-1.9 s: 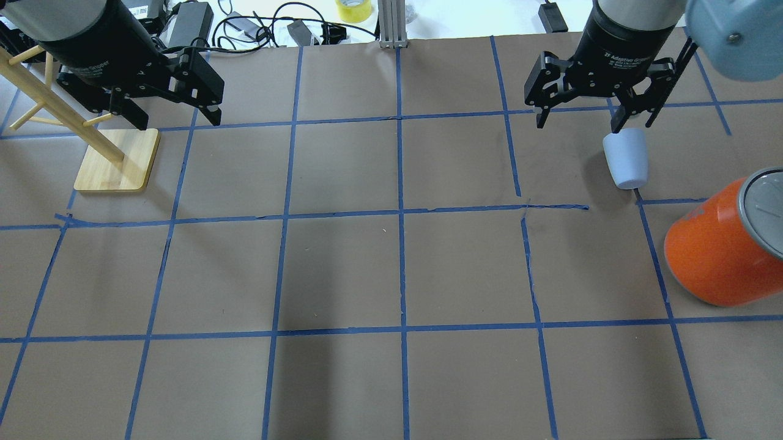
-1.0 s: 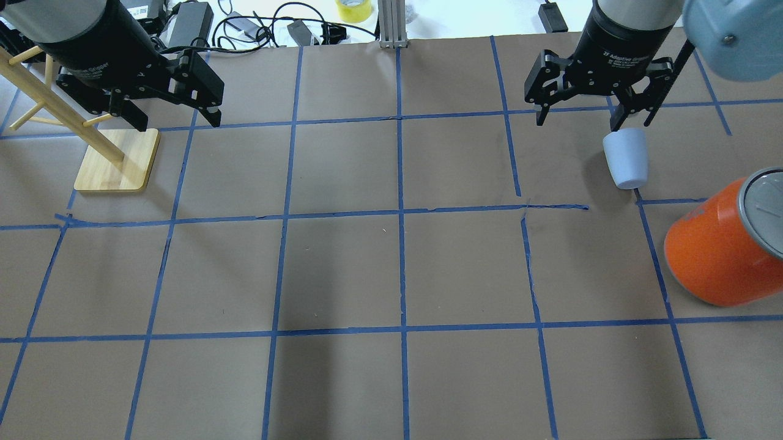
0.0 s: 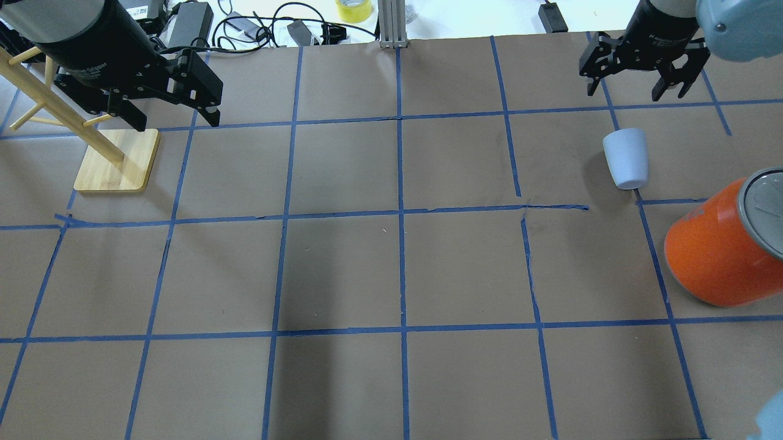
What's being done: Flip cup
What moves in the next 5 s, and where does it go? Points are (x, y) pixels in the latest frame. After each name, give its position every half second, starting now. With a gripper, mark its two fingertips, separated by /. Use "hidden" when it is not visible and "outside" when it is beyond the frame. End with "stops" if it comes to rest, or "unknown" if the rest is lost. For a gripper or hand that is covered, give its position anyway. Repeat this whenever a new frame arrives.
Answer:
robot's right gripper: (592, 91)/(651, 96) (605, 102)/(655, 108) (607, 120)/(653, 120) (606, 135)/(650, 135) (604, 144)/(647, 144) (604, 148)/(647, 148) (602, 151)/(644, 151) (602, 152)/(643, 152) (608, 155)/(636, 154) (617, 152)/(630, 152) (605, 148)/(618, 145)

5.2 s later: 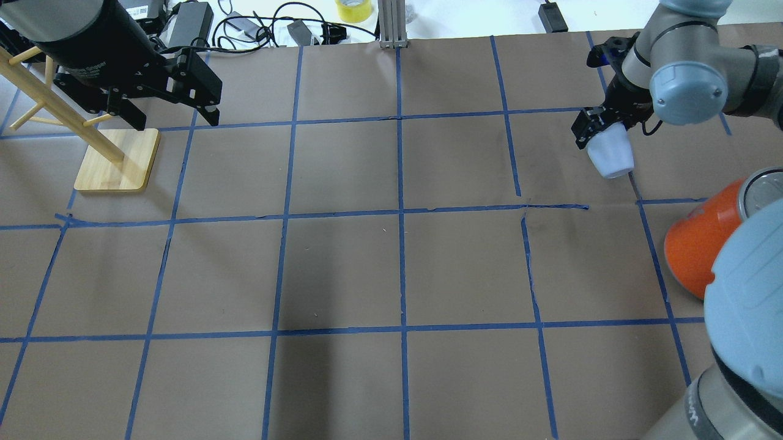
pale blue cup: (609, 149) (559, 157) (488, 165) (418, 183) (393, 193) (382, 197) (376, 199) (374, 202) (370, 205) stops
robot's right gripper: (590, 145)/(602, 142) (535, 155)/(545, 148) (462, 166)/(470, 156) (403, 188)/(407, 176) (380, 202)/(379, 190) (372, 205)/(371, 192) (363, 208)/(362, 196) (363, 211)/(362, 199) (361, 214)/(361, 201) (354, 226)/(356, 191) (355, 219)/(358, 179)

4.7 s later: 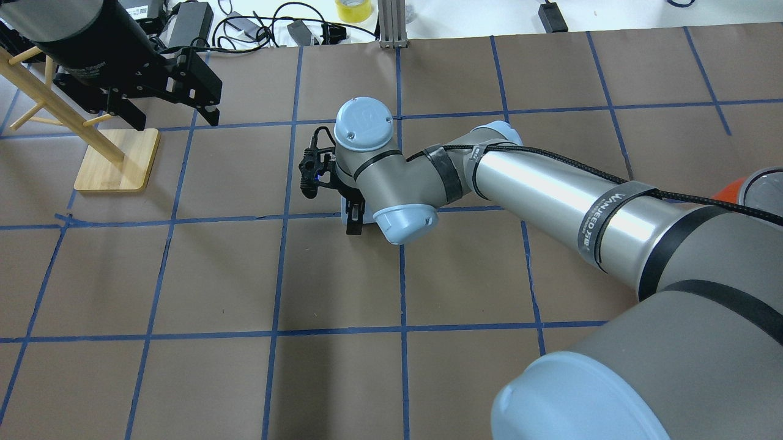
pale blue cup: (368, 205) (368, 205) (368, 205) (368, 205) (368, 205) (368, 205) (368, 205) (368, 205) (368, 205) (369, 204) (360, 176)
robot's left gripper: (147, 126)/(214, 120) (147, 124)/(214, 119) (160, 131)/(223, 126) (209, 156)/(261, 151) (268, 175)/(310, 165) (303, 178)/(335, 160) (324, 190)/(350, 168) (335, 199)/(359, 176) (347, 200)/(368, 179) (365, 196)/(371, 190) (372, 180)/(374, 179)
robot's right gripper: (353, 226)/(356, 186) (362, 206)/(368, 165) (403, 175)/(421, 135) (449, 159)/(484, 125) (499, 153)/(549, 129) (530, 144)/(593, 130) (536, 143)/(601, 132) (548, 136)/(614, 129) (555, 134)/(621, 127) stops

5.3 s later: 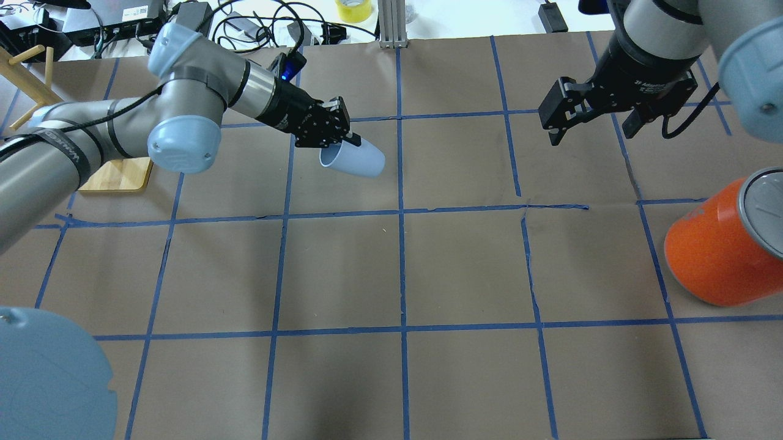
pale blue cup: (352, 156) (290, 126) (259, 128) (233, 134) (218, 140) (220, 146) stops
robot's left gripper: (359, 146)/(361, 145) (305, 112)/(307, 112) (257, 125)/(260, 126) (235, 131)/(237, 132) (231, 138)/(233, 139) (231, 143)/(233, 143) (222, 143)/(244, 148) (200, 126)/(241, 135) (178, 128)/(228, 135) (161, 147)/(222, 146) (166, 151)/(232, 149)

